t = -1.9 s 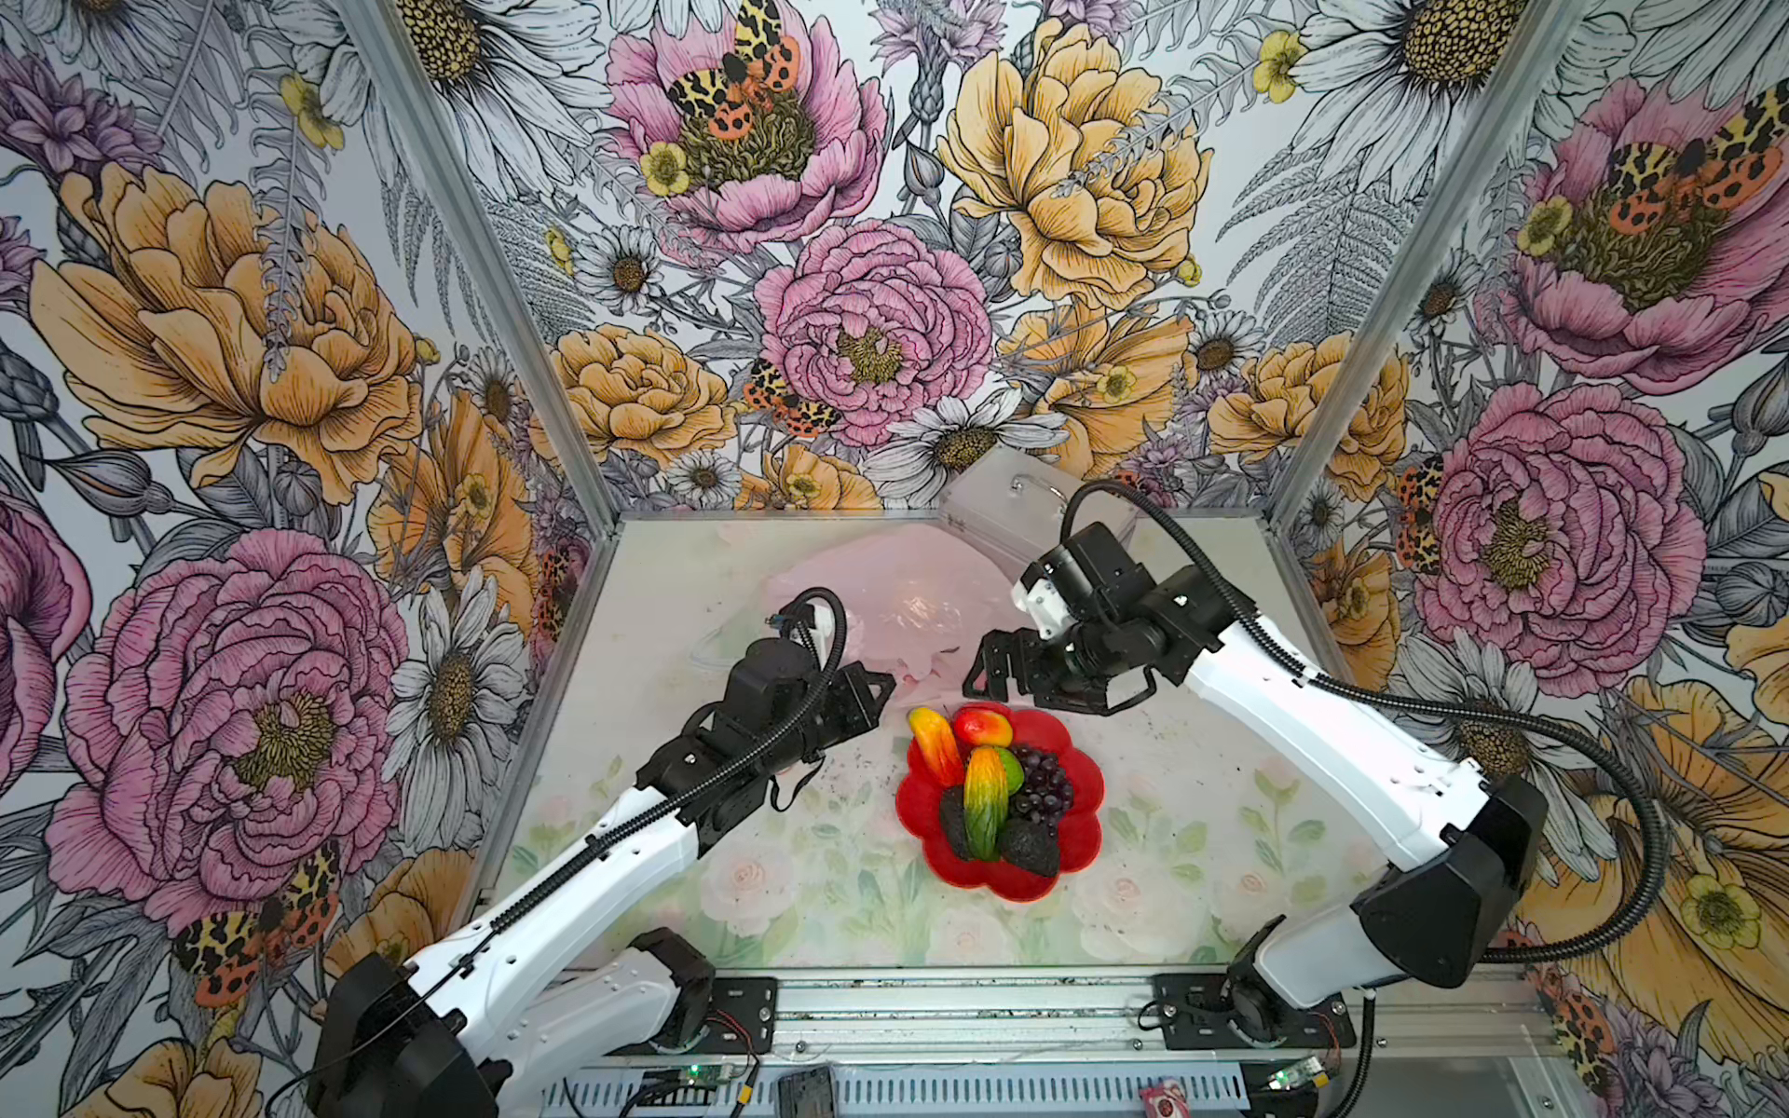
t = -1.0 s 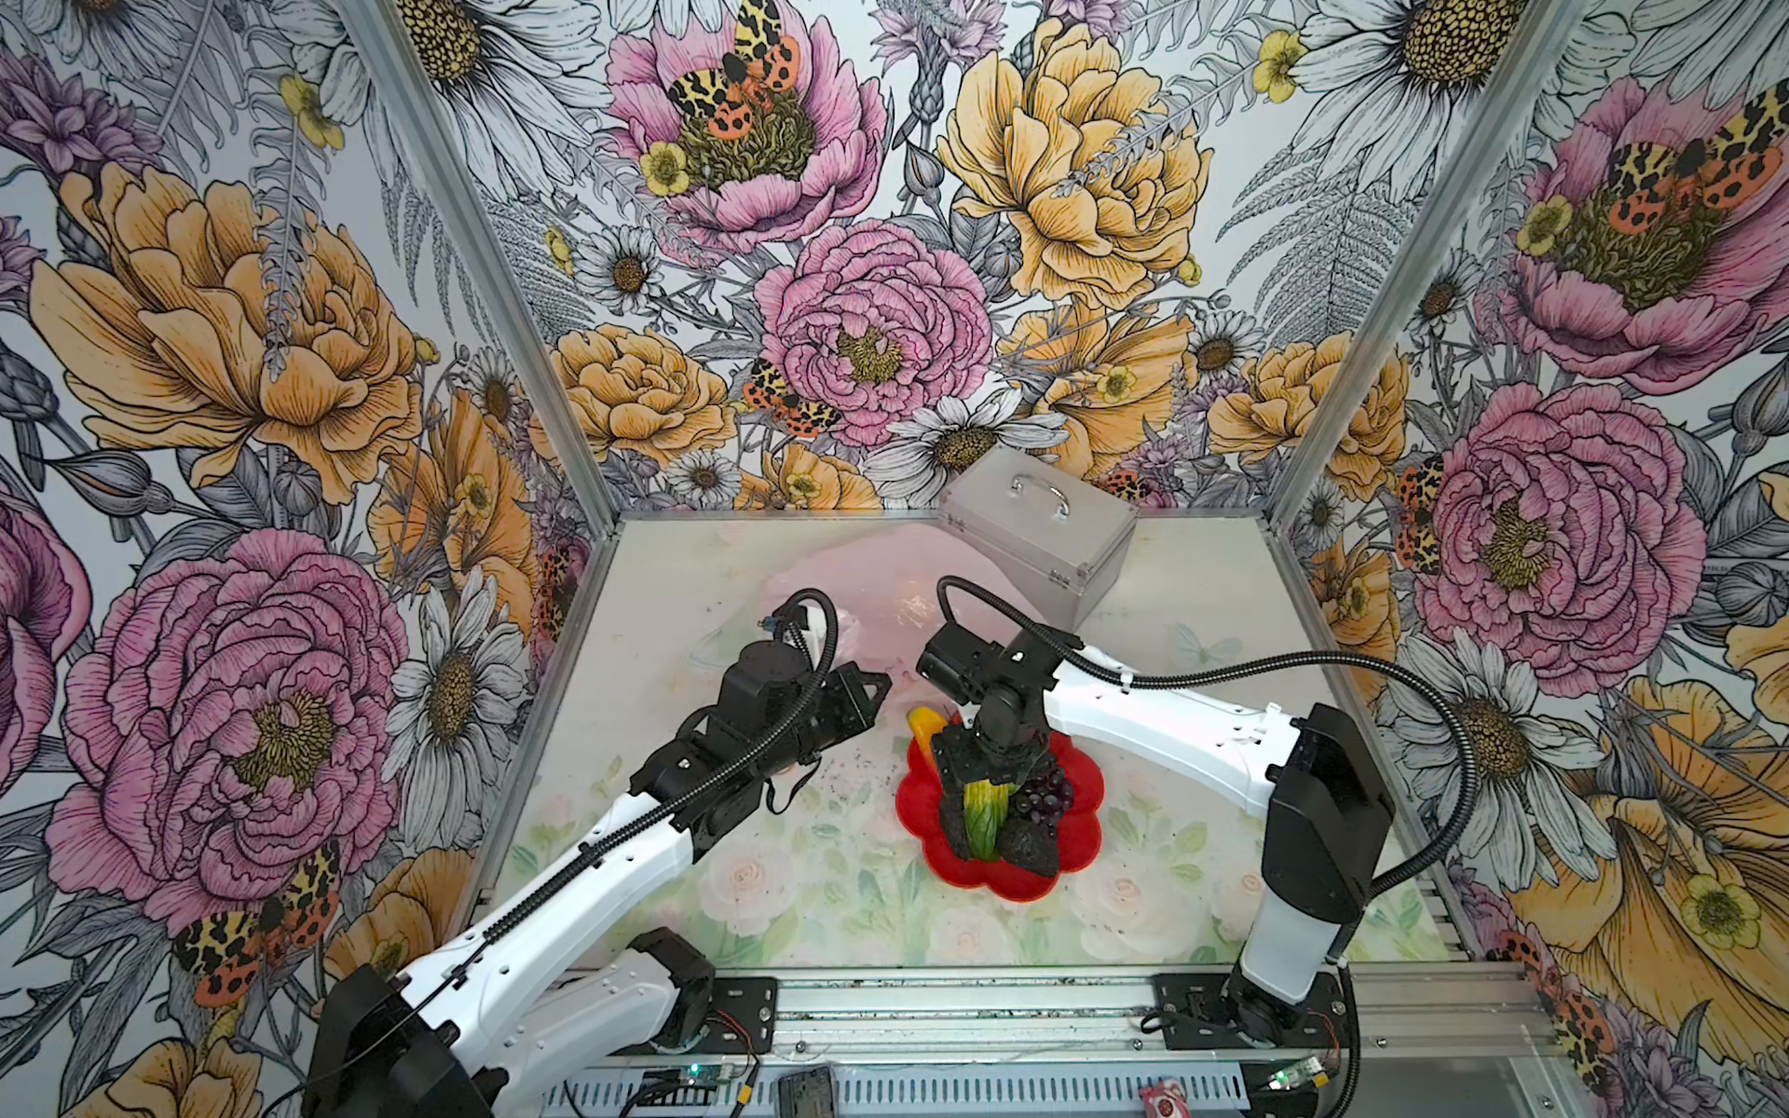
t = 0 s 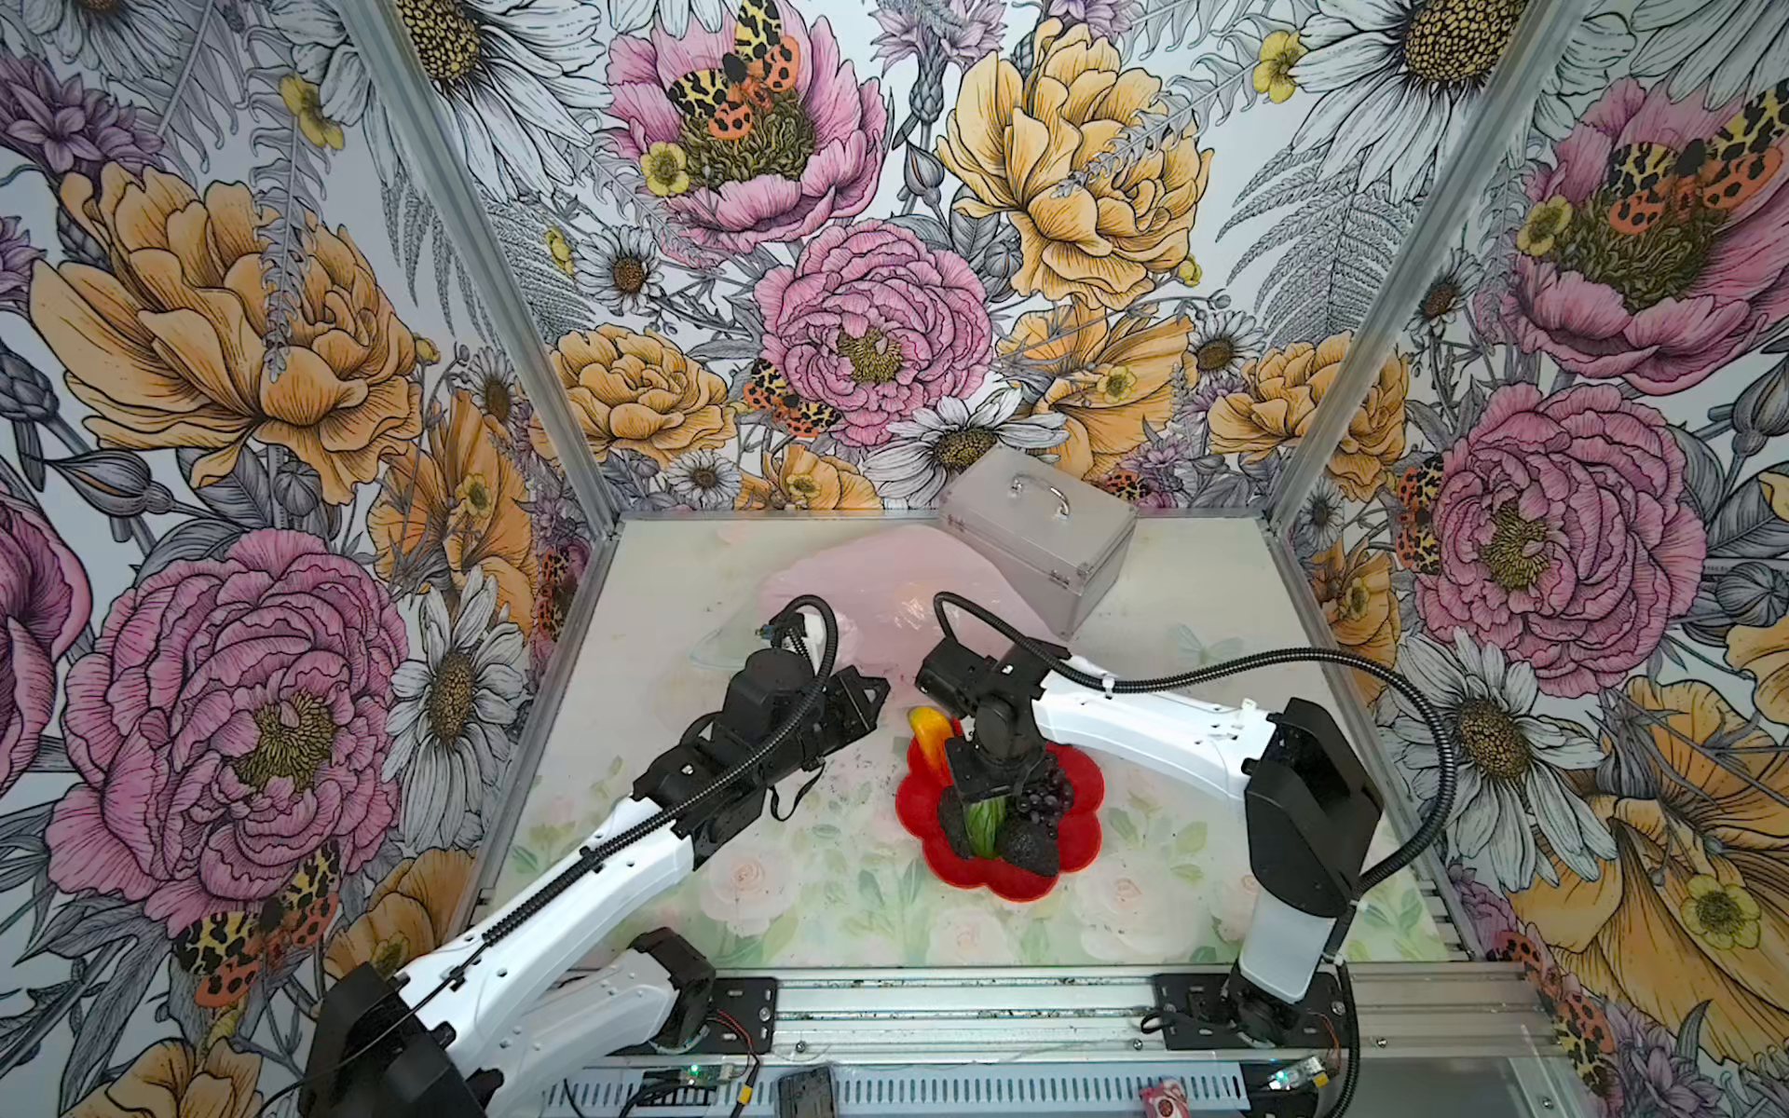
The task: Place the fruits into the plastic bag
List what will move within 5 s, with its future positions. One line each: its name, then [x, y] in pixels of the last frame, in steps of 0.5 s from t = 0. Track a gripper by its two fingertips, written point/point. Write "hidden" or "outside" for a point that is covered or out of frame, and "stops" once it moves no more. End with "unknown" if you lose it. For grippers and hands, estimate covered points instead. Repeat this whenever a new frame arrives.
green and yellow papaya: [984, 799] [982, 776] [981, 735] [992, 682] [1020, 691] [1020, 689] [989, 682] [971, 679] hidden hidden hidden
robot's left gripper: [887, 686]/[888, 686] [891, 689]/[892, 688] [891, 686]/[891, 685] [890, 679]/[891, 679] [906, 679]/[906, 679] [924, 672]/[924, 672] [930, 671]/[930, 670] [961, 668]/[961, 667] [970, 670]/[971, 670] [977, 677]/[978, 676] [934, 677]/[934, 677]
robot's right gripper: [967, 796]/[1001, 788] [961, 767]/[994, 763] [965, 717]/[994, 724] [988, 659]/[1010, 680] [1052, 677]/[1061, 708] [1027, 674]/[1032, 705] [994, 666]/[999, 695] [967, 663]/[973, 691] [918, 655]/[921, 683] [883, 630]/[887, 671] [878, 582]/[889, 644]

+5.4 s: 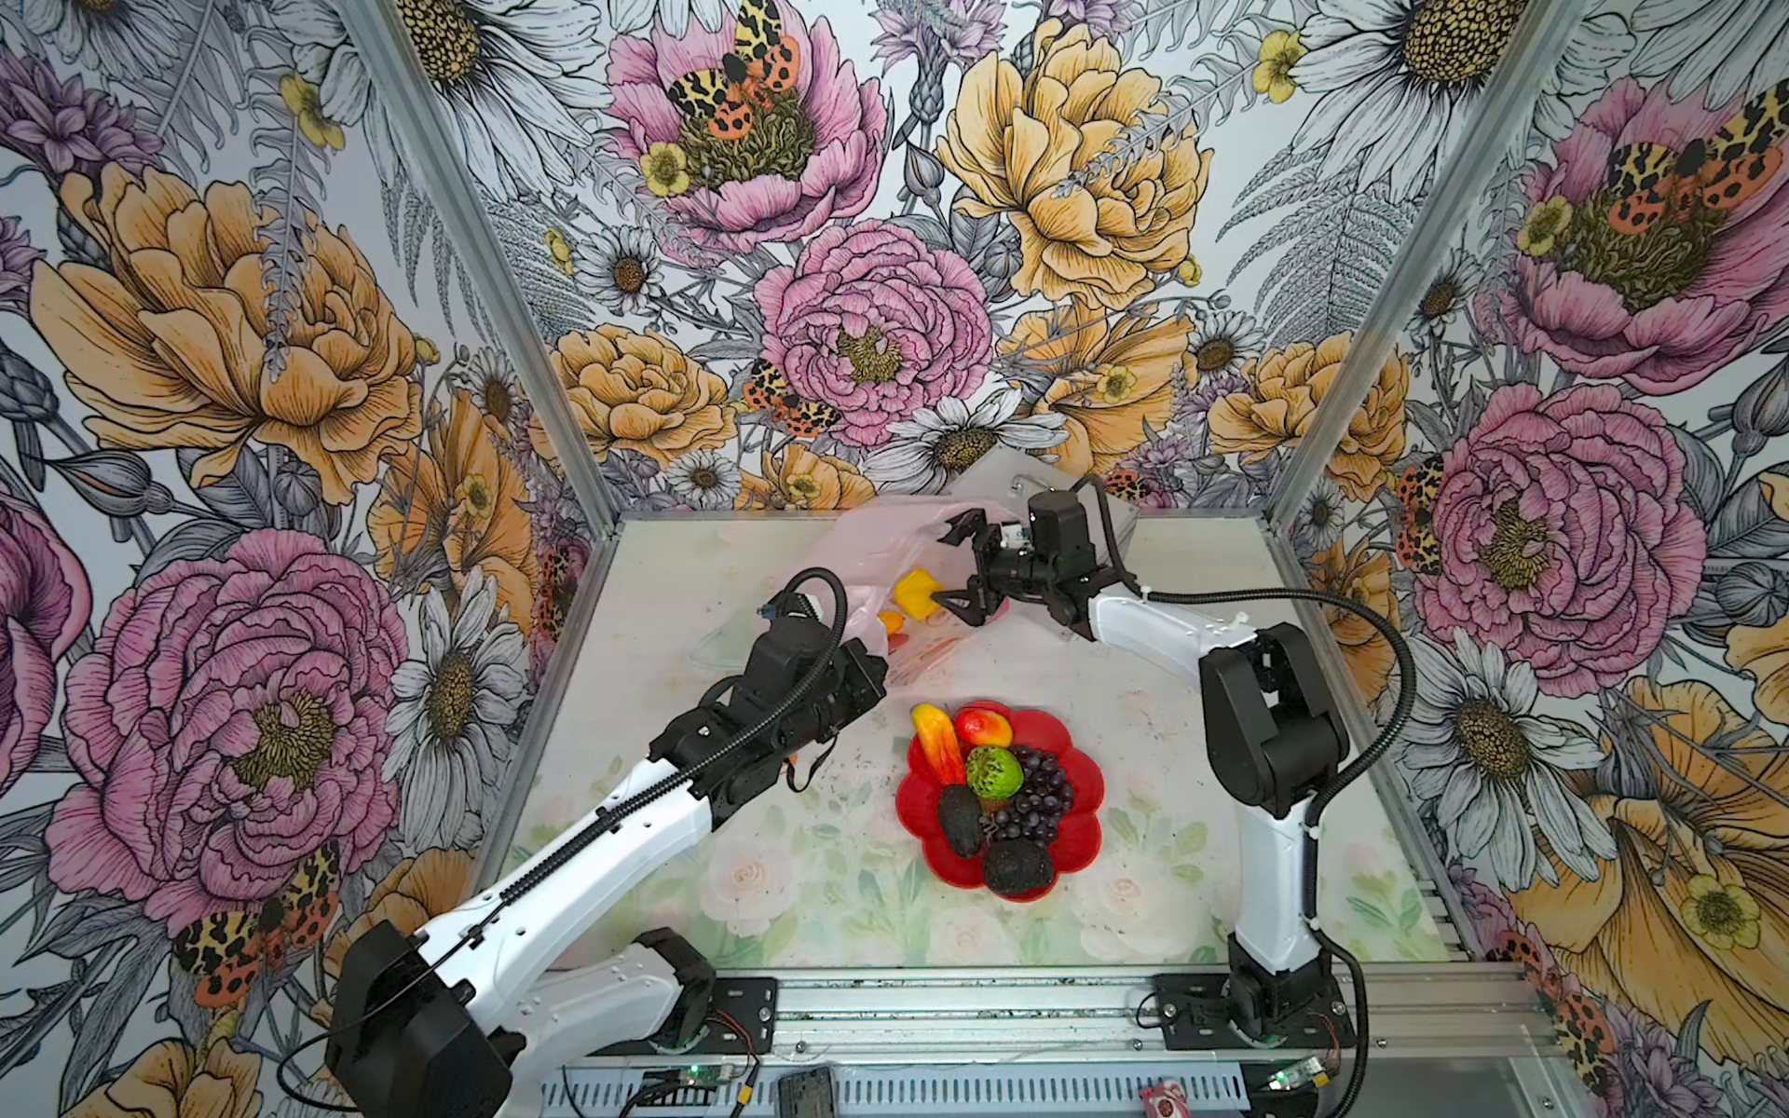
robot's right gripper: [917, 533]/[929, 594] [901, 531]/[915, 593] [885, 544]/[894, 607] [888, 554]/[891, 609] [917, 549]/[920, 590] [1017, 582]/[1038, 597] [1010, 732]/[1070, 712] [949, 747]/[1002, 729] [922, 745]/[966, 734] [914, 752]/[953, 743] [923, 750]/[948, 744]

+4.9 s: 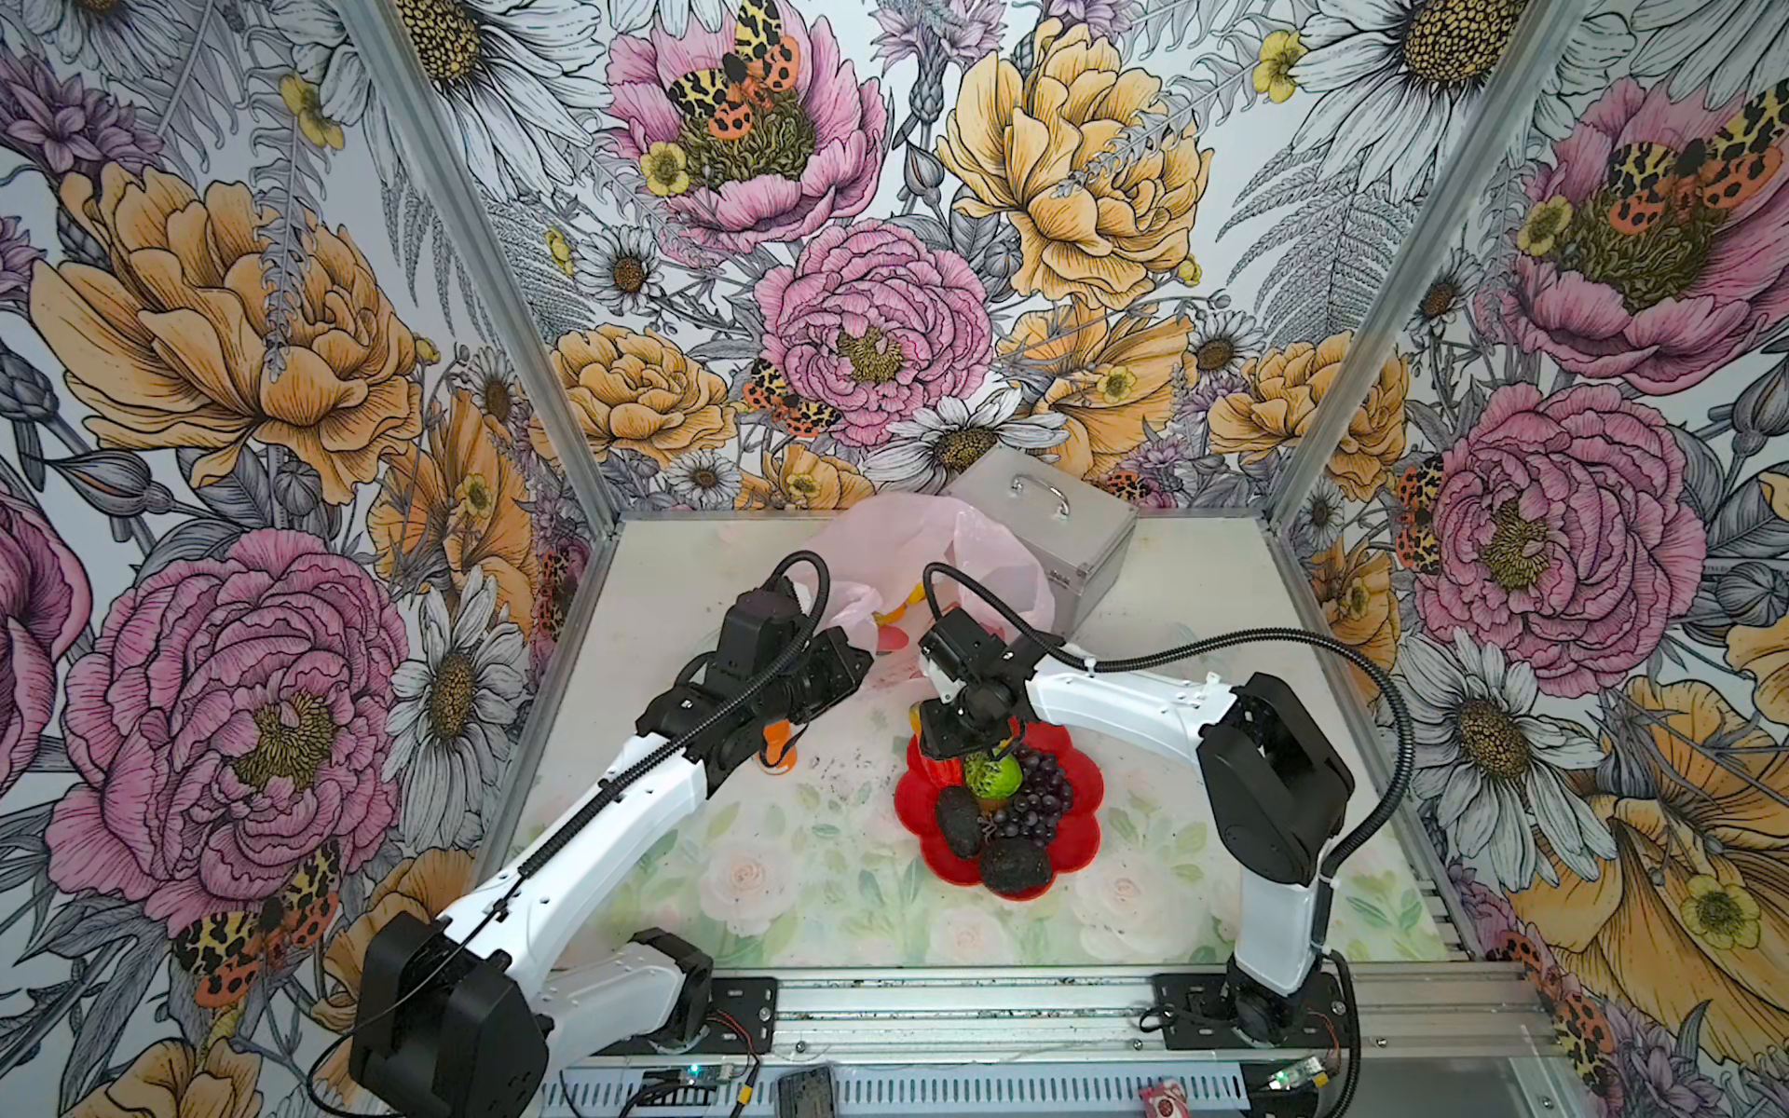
long orange-red mango: [936, 746] [939, 741] [964, 741] [967, 727] [970, 713] [942, 682] [932, 654] [929, 642] stops
robot's left gripper: [870, 659]/[870, 659] [875, 661]/[876, 660] [899, 670]/[900, 670] [930, 672]/[930, 671] [938, 672]/[939, 671] [926, 686]/[926, 686] [912, 700]/[913, 700] [905, 710]/[906, 709] stops
robot's right gripper: [923, 751]/[948, 745] [927, 743]/[950, 737] [958, 742]/[980, 740] [1015, 728]/[1034, 733] [967, 704]/[983, 714] [935, 676]/[950, 688] [923, 647]/[939, 661] [938, 611]/[954, 625] [940, 607]/[962, 628] stops

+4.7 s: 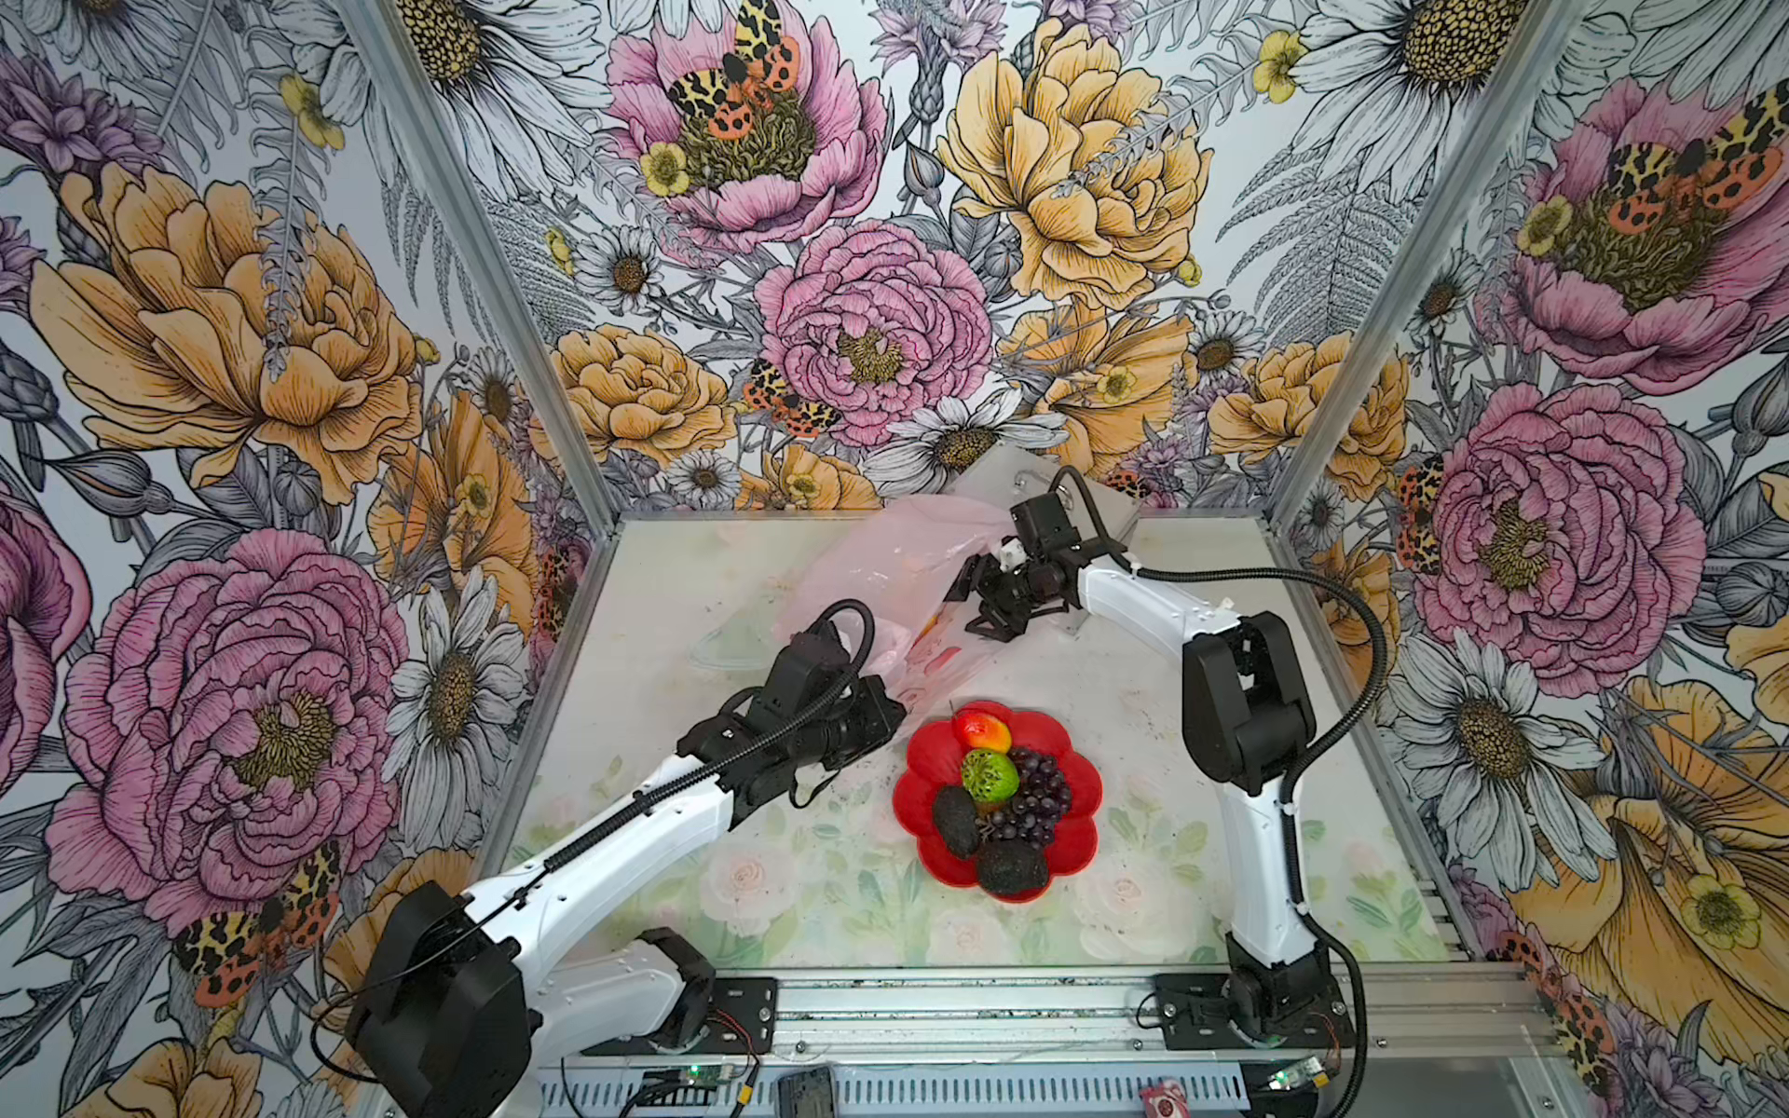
robot's right gripper: [939, 596]/[969, 626] [949, 591]/[979, 621] [952, 582]/[978, 608] [991, 581]/[1031, 588] [1027, 625]/[1083, 620] [980, 722]/[1035, 699] [964, 742]/[1017, 717] [955, 742]/[1006, 717] [953, 744]/[1000, 720] [967, 733]/[996, 718] [969, 717]/[996, 703]

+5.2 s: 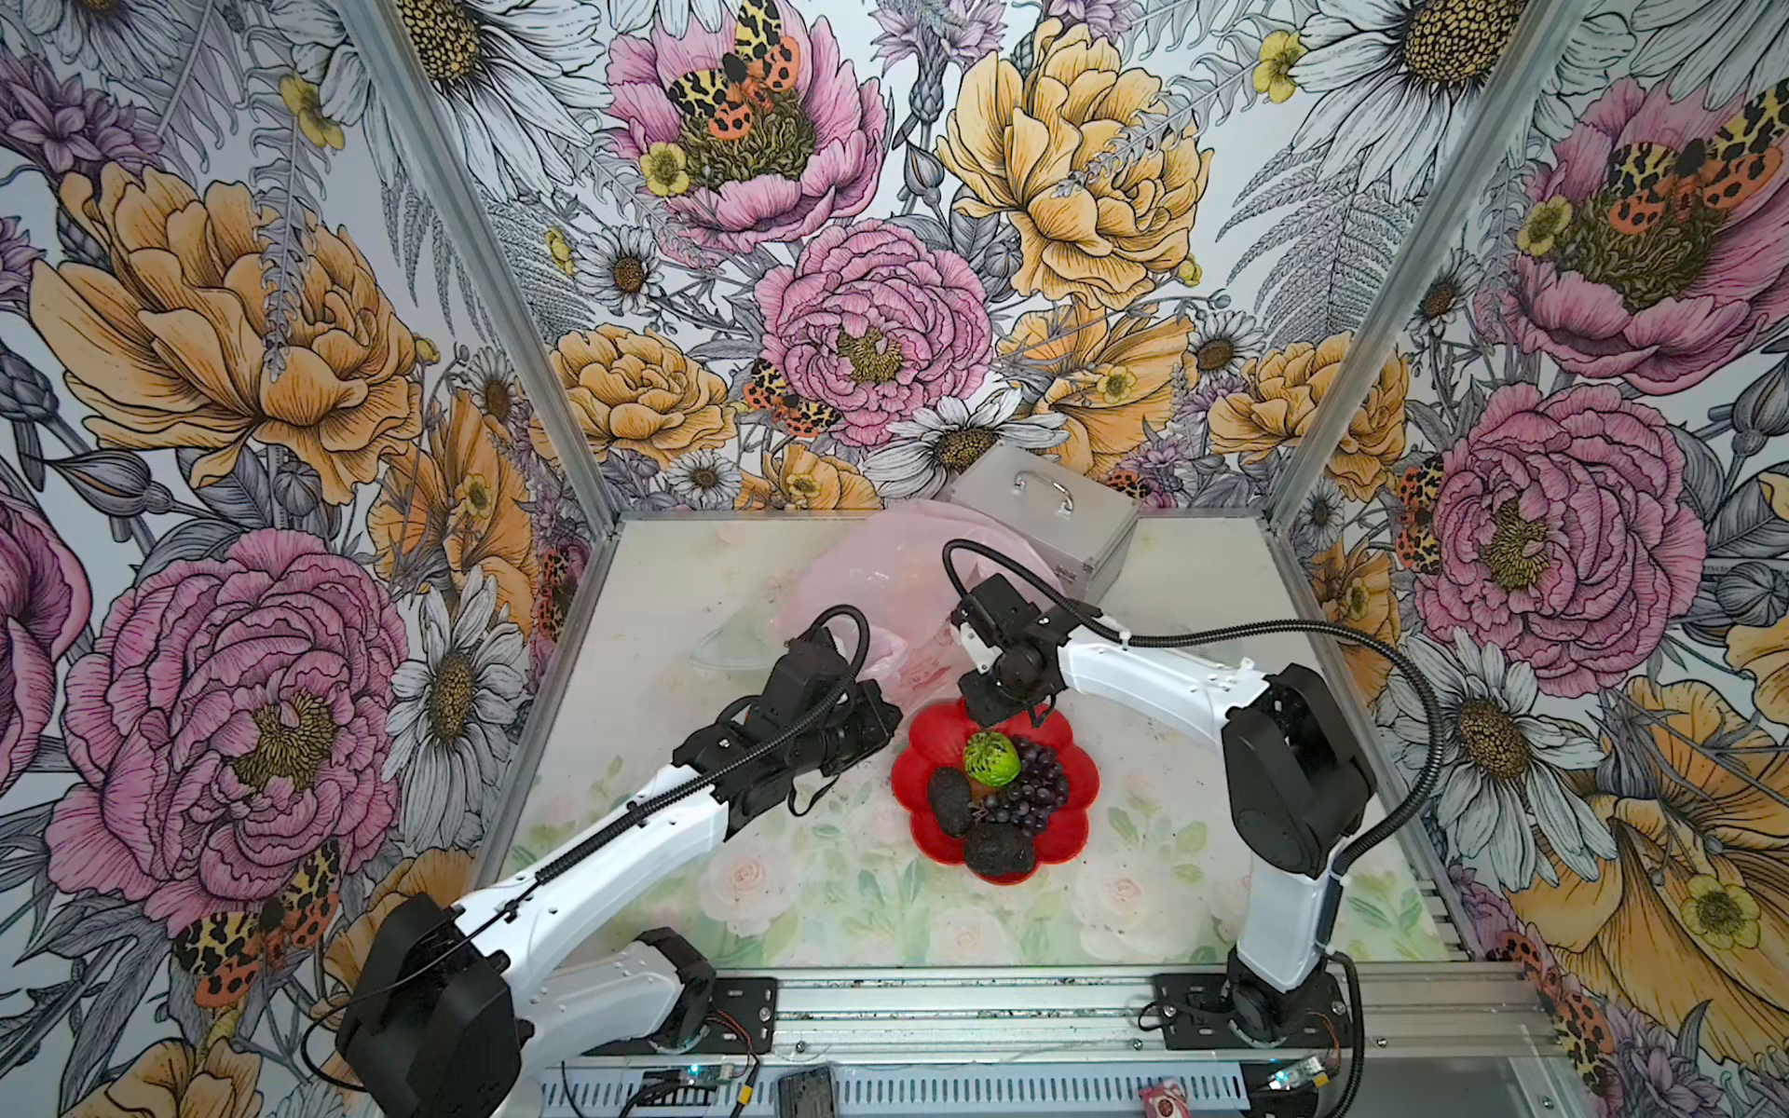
round red-orange peach: [987, 702] [994, 690] [1003, 676] [1006, 646] [985, 649] [950, 651] [959, 620] [956, 593] stops
robot's left gripper: [899, 715]/[899, 714] [901, 717]/[902, 717] [907, 718]/[908, 717] [912, 717]/[913, 717] [926, 696]/[926, 696] [933, 689]/[934, 689] [926, 689]/[927, 689] [916, 685]/[916, 685] [912, 690]/[912, 689] [907, 688]/[908, 688] [903, 676]/[904, 676]
robot's right gripper: [972, 711]/[1000, 698] [978, 694]/[1007, 683] [984, 678]/[1014, 669] [993, 638]/[1021, 642] [967, 635]/[984, 658] [922, 633]/[936, 658] [924, 598]/[937, 625] [918, 567]/[936, 607] [916, 567]/[942, 618] [918, 589]/[950, 635] [943, 620]/[980, 659]

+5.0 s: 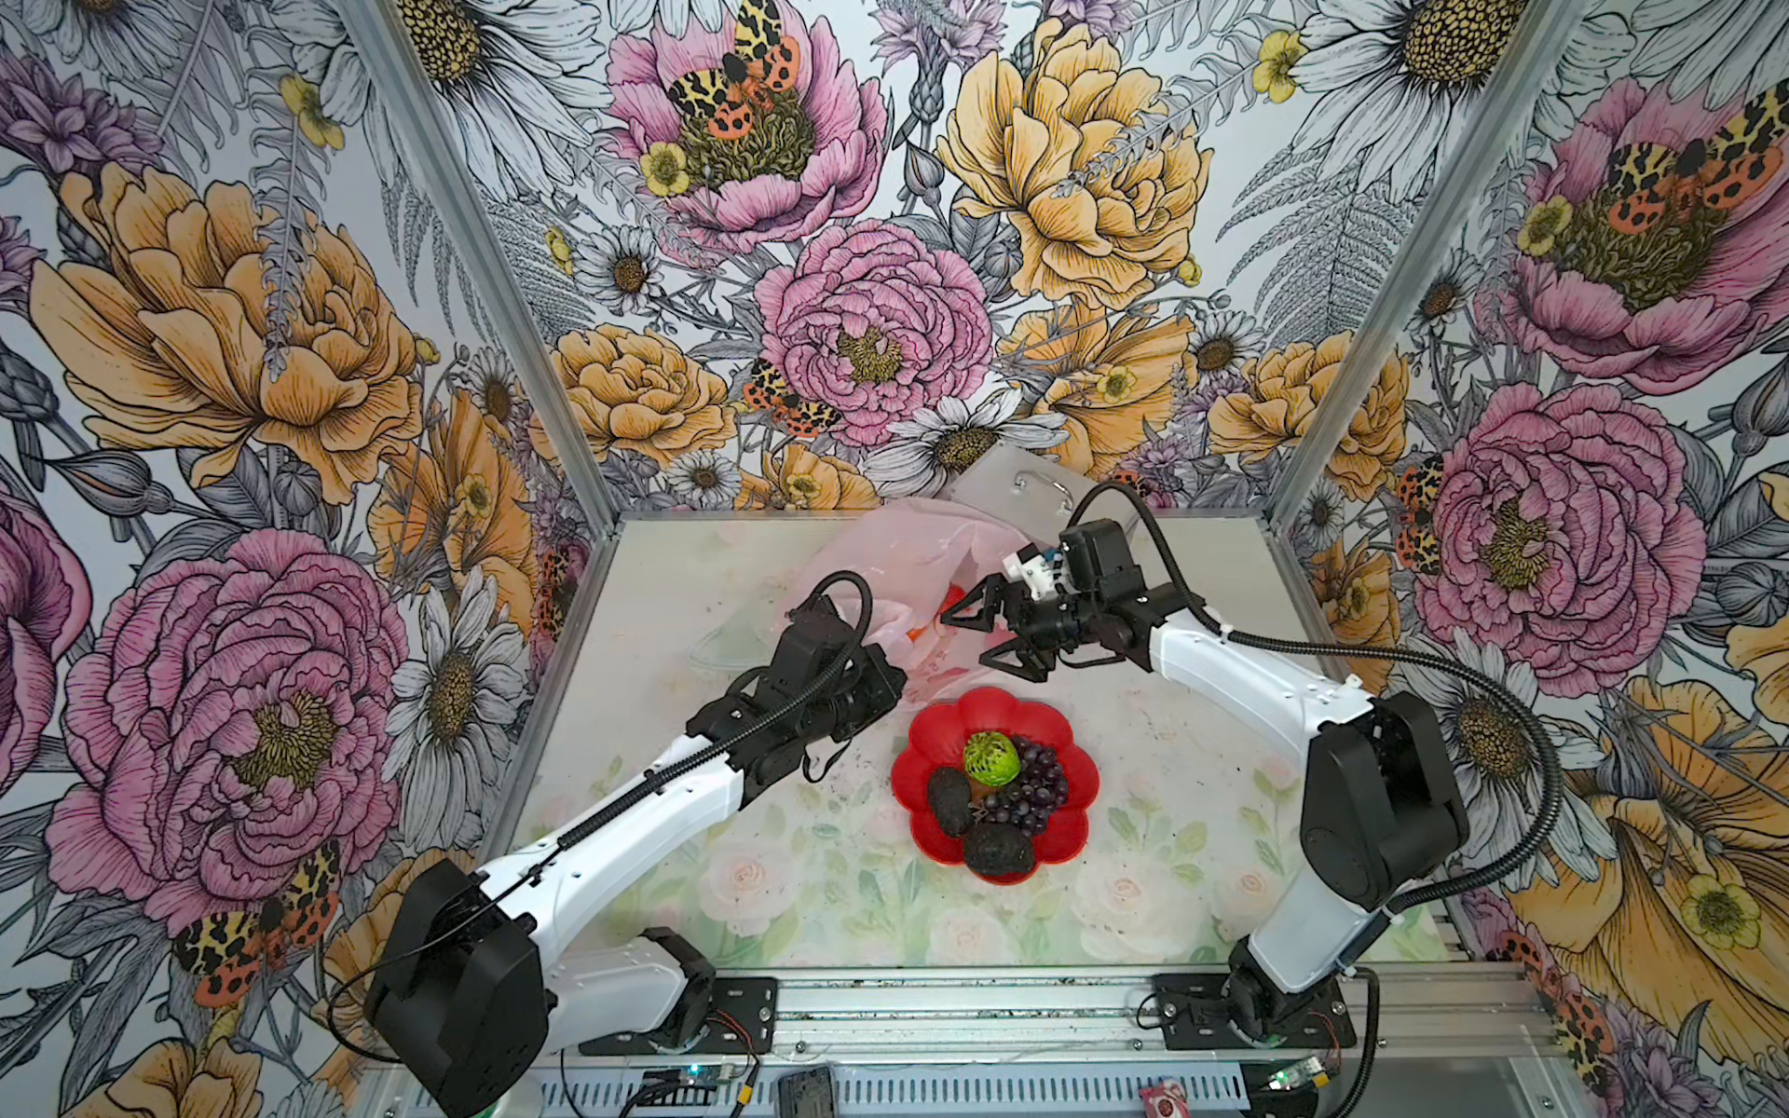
bumpy green custard apple: [989, 760] [989, 760] [989, 760] [989, 760] [989, 760] [989, 760] [989, 760] [992, 760] [989, 738] [979, 725] [973, 718]
robot's right gripper: [943, 620]/[980, 659] [973, 662]/[1024, 681] [960, 713]/[1022, 700] [963, 765]/[1021, 723] [970, 774]/[1023, 730] [972, 769]/[1009, 738] [970, 770]/[1008, 738] [973, 769]/[1008, 740] [969, 745]/[1004, 722] [956, 727]/[994, 708] [945, 707]/[984, 693]

